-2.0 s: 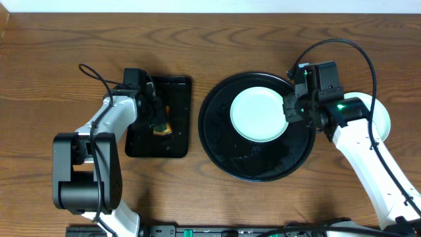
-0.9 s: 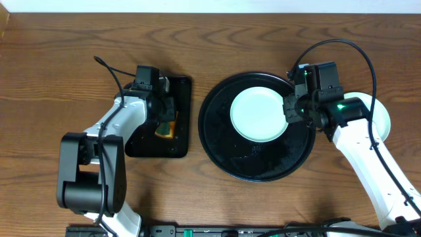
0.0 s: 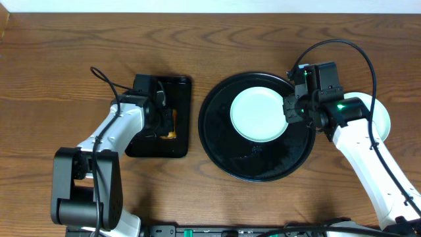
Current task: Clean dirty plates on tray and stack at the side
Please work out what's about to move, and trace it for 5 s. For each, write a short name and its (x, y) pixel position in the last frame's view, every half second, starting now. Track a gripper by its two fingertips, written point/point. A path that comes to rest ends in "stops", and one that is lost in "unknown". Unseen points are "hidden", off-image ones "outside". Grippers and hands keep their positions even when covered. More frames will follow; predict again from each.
pale green plate: (259, 115) (259, 115) (261, 115) (262, 115) (262, 115) (255, 116) (253, 108) (265, 94) (267, 88) (268, 82) (290, 85)
robot's left gripper: (165, 130)/(167, 130) (152, 123)/(169, 121) (150, 131)/(168, 128) stops
robot's right gripper: (289, 103)/(290, 103) (285, 104)/(291, 103) (278, 115)/(283, 115) (280, 114)/(286, 114) (292, 108)/(299, 109) (281, 116)/(281, 116) (274, 109)/(274, 109) (296, 88)/(296, 88) (290, 87)/(290, 87) (289, 84)/(289, 84) (296, 81)/(296, 81)

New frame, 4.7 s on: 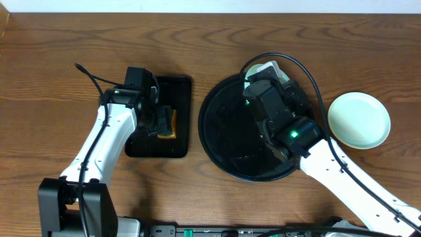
pale green plate: (268, 80) (304, 88) (337, 97) (356, 110) (359, 120) stops
robot's left gripper: (150, 131)/(168, 128) (150, 130)/(168, 127) (150, 130)/(168, 127) (150, 130)/(168, 127) (148, 126)/(169, 122) (134, 132)/(161, 129) (121, 149)/(151, 146) (116, 154)/(148, 152) stops
robot's right gripper: (291, 83)/(291, 83) (315, 83)/(315, 83) (374, 107)/(374, 107) (383, 117)/(392, 125) (327, 102)/(353, 111) (301, 116)/(335, 117) (310, 139)/(348, 138) (309, 165)/(346, 165) (311, 146)/(349, 143) (307, 134)/(347, 127) (298, 139)/(335, 132)

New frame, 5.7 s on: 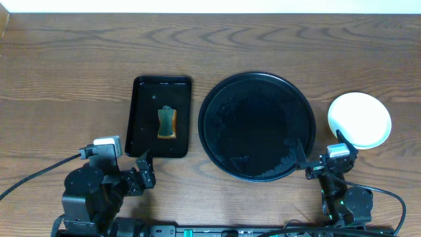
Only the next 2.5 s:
robot's left gripper: (114, 154)/(150, 152) (107, 154)/(141, 147) (110, 134)/(143, 130) (113, 137)/(145, 133) stops

